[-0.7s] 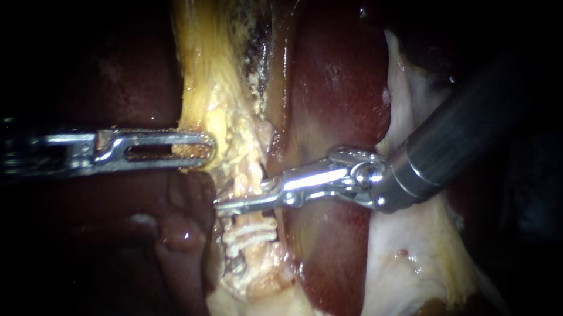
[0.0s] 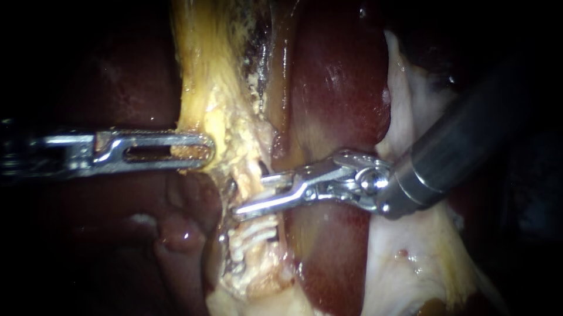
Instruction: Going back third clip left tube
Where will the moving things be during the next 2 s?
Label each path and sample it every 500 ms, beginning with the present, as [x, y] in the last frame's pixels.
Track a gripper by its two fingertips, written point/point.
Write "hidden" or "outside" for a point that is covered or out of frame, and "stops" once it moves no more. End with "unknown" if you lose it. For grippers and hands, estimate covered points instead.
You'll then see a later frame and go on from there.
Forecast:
yellow gallbladder with ducts: [229, 127] [229, 127] [229, 127] [230, 127] [249, 127]
left gripper: [214, 148]/[212, 155] [213, 148]/[211, 155] [213, 149]/[211, 156] [216, 149]/[214, 157] [246, 141]/[244, 148]
right gripper: [238, 184]/[234, 214] [260, 185]/[263, 227] [289, 179]/[298, 229] [331, 150]/[340, 205] [332, 144]/[341, 200]

